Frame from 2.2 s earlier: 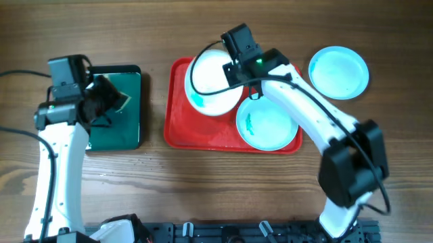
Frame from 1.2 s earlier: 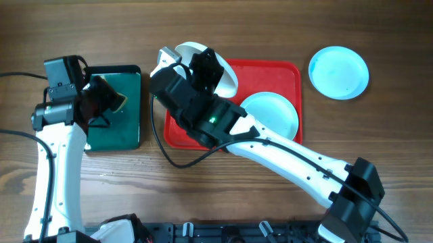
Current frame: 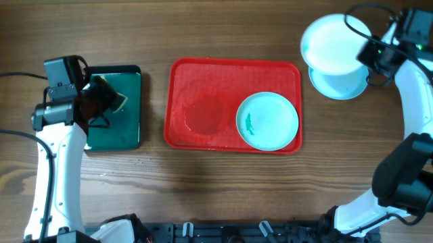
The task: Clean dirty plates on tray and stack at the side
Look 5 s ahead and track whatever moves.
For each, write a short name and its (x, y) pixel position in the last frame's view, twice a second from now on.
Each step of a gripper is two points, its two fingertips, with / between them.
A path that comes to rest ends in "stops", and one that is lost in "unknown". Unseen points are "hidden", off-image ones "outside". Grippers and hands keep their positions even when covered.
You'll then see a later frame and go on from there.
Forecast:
white plate: (336, 45) (337, 65) (339, 70) stops
light teal plate: (267, 122) (267, 122) (267, 122) (267, 122) (264, 121) (255, 119) (245, 114) (236, 107) (227, 106) stops
green sponge: (112, 95) (112, 95) (112, 95) (112, 95) (113, 95) (114, 95) (126, 91) (145, 86) (192, 96) (217, 101) (213, 102)
robot's left gripper: (106, 95)/(106, 94) (106, 95)/(106, 94) (106, 95)/(106, 94) (106, 95)/(106, 94) (107, 94)/(107, 94) (108, 94)/(108, 94) (110, 94)/(110, 93) (140, 85)/(140, 85) (190, 94)/(190, 94) (221, 96)/(221, 96) (204, 97)/(204, 97)
robot's right gripper: (368, 56)/(368, 57) (365, 71)/(370, 75) (304, 84)/(317, 92) (287, 110)/(306, 109) (283, 125)/(297, 124) (272, 114)/(282, 115) (276, 111)/(280, 111) (263, 104)/(263, 104) (255, 104)/(255, 104) stops

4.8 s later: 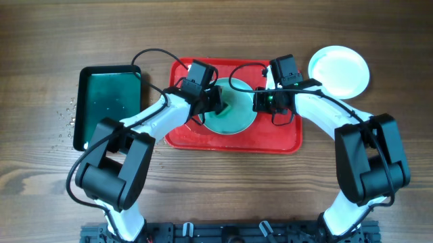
light teal plate: (227, 106) (227, 107) (227, 107) (226, 107) (226, 107) (226, 108) (226, 108) (227, 108) (228, 101) (227, 89) (226, 76)
green sponge: (219, 103) (206, 101) (209, 109) (202, 99) (159, 70) (207, 96) (213, 106) (216, 111) (199, 109) (160, 101) (121, 93)
robot's left gripper: (216, 100)/(216, 100) (201, 90)/(201, 90) (222, 111)/(222, 111) (191, 95)/(191, 95) (153, 68)/(153, 68) (223, 100)/(223, 100) (212, 102)/(212, 102) (215, 102)/(216, 102) (198, 105)/(198, 105) (141, 76)/(142, 76) (105, 90)/(105, 90)
robot's right gripper: (255, 104)/(256, 105) (255, 106)/(255, 106) (255, 106)/(255, 106) (254, 107)/(254, 107) (254, 103)/(254, 103) (254, 104)/(254, 104) (256, 107)/(256, 107) (256, 107)/(256, 107) (255, 106)/(255, 106) (254, 97)/(254, 97) (246, 67)/(246, 67)

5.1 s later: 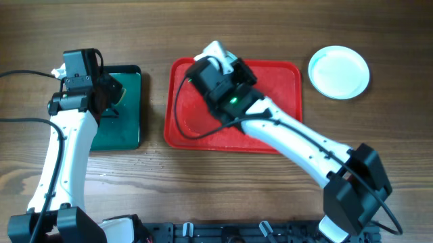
light teal plate: (226, 74) (206, 72) (229, 70) (315, 58) (347, 65) (340, 70) stops
green sponge: (114, 92) (114, 92) (114, 92) (114, 92) (111, 94) (105, 98) (104, 102) stops
robot's left gripper: (105, 90)/(105, 89) (105, 90)/(105, 90) (105, 90)/(105, 90) (105, 90)/(105, 90) (105, 90)/(105, 90) (96, 95)/(96, 95) (104, 101)/(108, 95) (82, 99)/(101, 70) stops
robot's right gripper: (240, 63)/(240, 63) (210, 58)/(210, 58) (247, 58)/(247, 58) (372, 64)/(373, 64) (364, 67)/(378, 79) (295, 61)/(310, 68) (254, 61)/(274, 63) (270, 62)/(292, 62) (268, 84)/(308, 81) (261, 90)/(300, 85) (268, 78)/(308, 72)

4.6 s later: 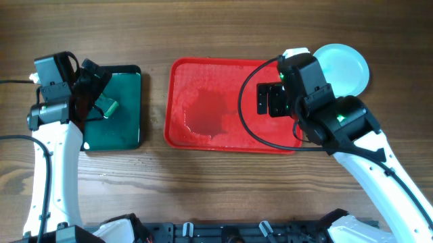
robot's left gripper: (82, 100)/(101, 71) (82, 100)/(101, 71) (82, 100)/(101, 71) (82, 100)/(101, 71) (82, 100)/(101, 71) (82, 100)/(101, 71) (81, 100)/(100, 71) (102, 109)/(128, 89) (110, 128)/(139, 119) (109, 132)/(141, 125) (109, 131)/(141, 125)
robot's right gripper: (261, 90)/(300, 86) (276, 75)/(316, 69) (306, 110)/(340, 108) (313, 122)/(345, 122) stops

